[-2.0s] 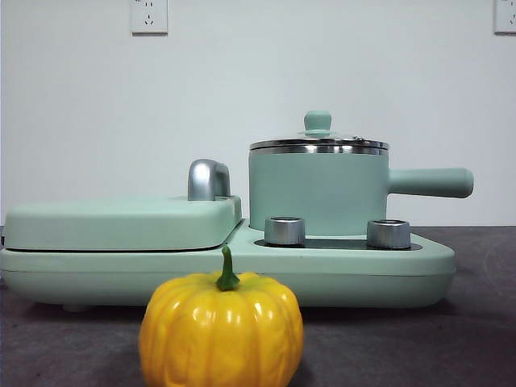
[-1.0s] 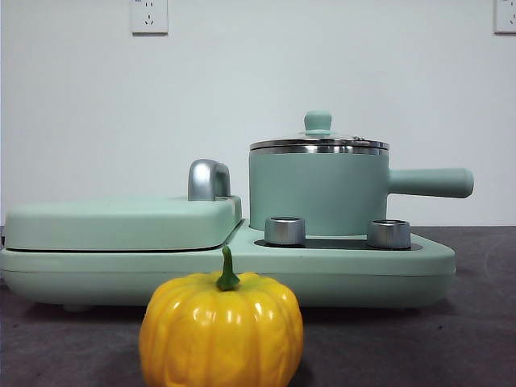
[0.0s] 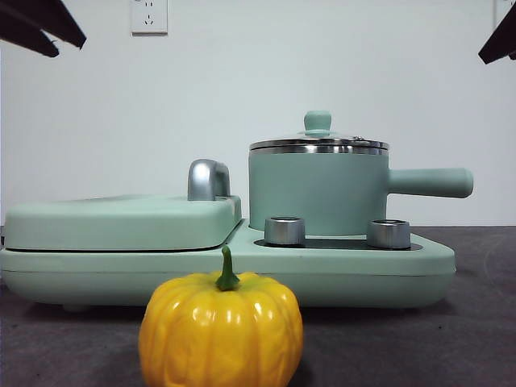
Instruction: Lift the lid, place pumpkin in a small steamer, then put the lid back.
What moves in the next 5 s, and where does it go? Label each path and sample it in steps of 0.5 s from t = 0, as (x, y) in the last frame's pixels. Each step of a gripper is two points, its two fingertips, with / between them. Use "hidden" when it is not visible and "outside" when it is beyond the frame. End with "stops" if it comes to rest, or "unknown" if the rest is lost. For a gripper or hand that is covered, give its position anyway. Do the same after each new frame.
glass lid with green knob: (318, 137) (318, 137) (318, 137) (318, 137) (318, 137) (318, 137) (318, 137) (267, 86) (183, 57) (98, 56) (59, 49)
left gripper: (56, 54)/(83, 43) (118, 29)/(146, 15) (194, 53)/(225, 36) (255, 80)/(288, 66) (299, 102)/(333, 91) (311, 124)/(338, 117) (316, 125)/(333, 120) (266, 68)/(282, 63) (186, 37)/(202, 33) (108, 38)/(122, 34) (70, 31)/(83, 27)
right gripper: (481, 59)/(511, 58) (466, 24)/(499, 25) (461, 7)/(497, 10) (461, 7)/(497, 10) (461, 7)/(497, 10) (462, 10)/(497, 13) (462, 10)/(497, 14) (457, 7)/(491, 13) (429, 16)/(457, 27) (355, 78)/(376, 91) (268, 153)/(296, 154)

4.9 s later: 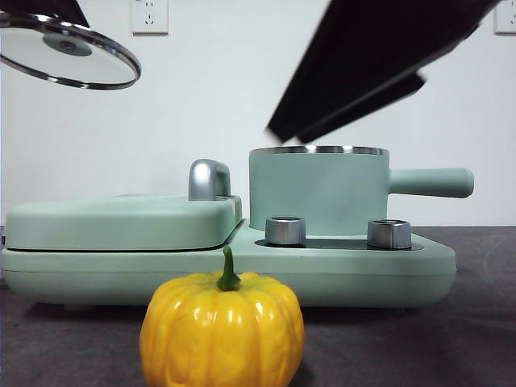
glass lid with green knob: (64, 48) (40, 49) (29, 49) (29, 47) (29, 47) (31, 45) stops
yellow pumpkin: (221, 331) (221, 331) (221, 331) (232, 323) (292, 219) (353, 87) (337, 75) (317, 121) hidden hidden hidden
left gripper: (75, 31)/(89, 27) (49, 30)/(61, 26) (37, 29)/(49, 24) (37, 27)/(49, 23) (37, 27)/(50, 23) (38, 25)/(50, 21) (39, 22)/(51, 18) stops
right gripper: (274, 135)/(302, 139) (243, 220)/(273, 212) (211, 311)/(260, 281) (211, 344)/(276, 299) (270, 221)/(344, 201) (327, 70)/(405, 87) (314, 64)/(377, 81) (297, 117)/(350, 123) (289, 171)/(339, 173) (283, 192)/(338, 193) (285, 106)/(329, 113)

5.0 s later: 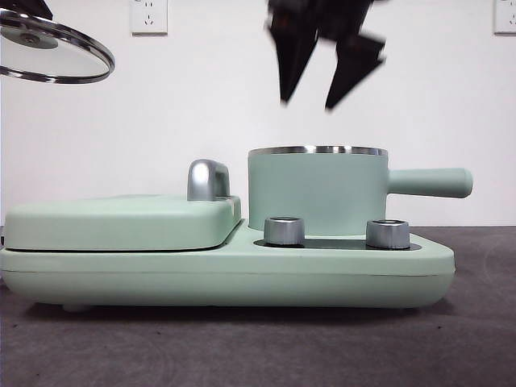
glass lid with green knob: (32, 42) (32, 42) (36, 42) (70, 50) (158, 62) (245, 81) (296, 102) (311, 118) (315, 126) (316, 133) (319, 136)
left gripper: (40, 21)/(52, 17) (40, 21)/(52, 17) (44, 21)/(57, 17) (79, 29)/(93, 25) (164, 40)/(179, 35) (241, 65)/(259, 57) (291, 88)/(308, 79) (306, 102)/(323, 95) (311, 110)/(328, 104) (313, 120)/(330, 115) (315, 123)/(332, 118)
right gripper: (285, 102)/(328, 110) (296, 47)/(342, 60) (347, 40)/(399, 56) (443, 21)/(497, 40) outside outside outside outside outside outside outside

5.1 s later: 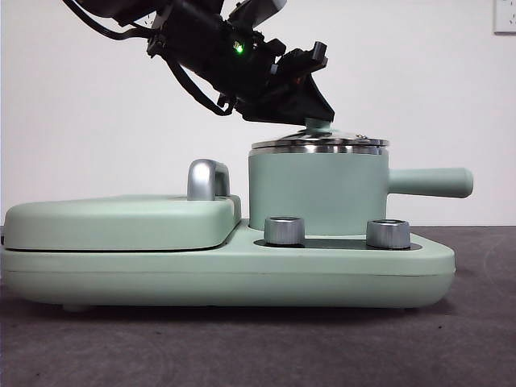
left gripper: (316, 123)/(333, 118) (316, 124)/(333, 119) (314, 124)/(331, 119) (314, 123)/(331, 118) (314, 124)/(331, 118) (314, 126)/(331, 120) (312, 126)/(331, 120) (297, 119)/(328, 109) (229, 93)/(260, 75) (145, 86)/(178, 64) (82, 87)/(113, 66)
right gripper: outside outside outside outside outside outside outside outside outside (398, 41)/(449, 62) (357, 54)/(400, 72)

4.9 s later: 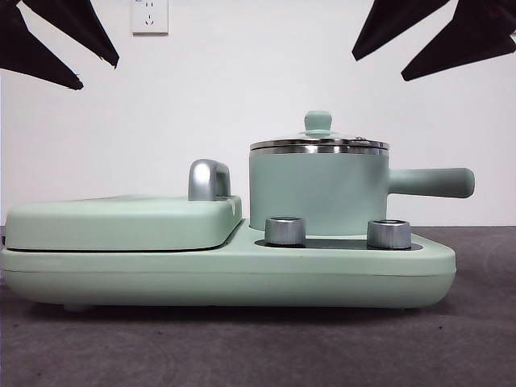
left gripper: (81, 87)/(116, 64) (89, 84)/(100, 76) (63, 69)/(69, 63) outside outside outside outside outside outside outside outside
right gripper: (355, 57)/(405, 77) (366, 43)/(380, 51) (369, 40)/(376, 46) (369, 40)/(376, 46) (369, 40)/(376, 46) (369, 40)/(376, 46) (369, 40)/(376, 46) (386, 42)/(393, 48) (478, 60)/(484, 66) outside outside

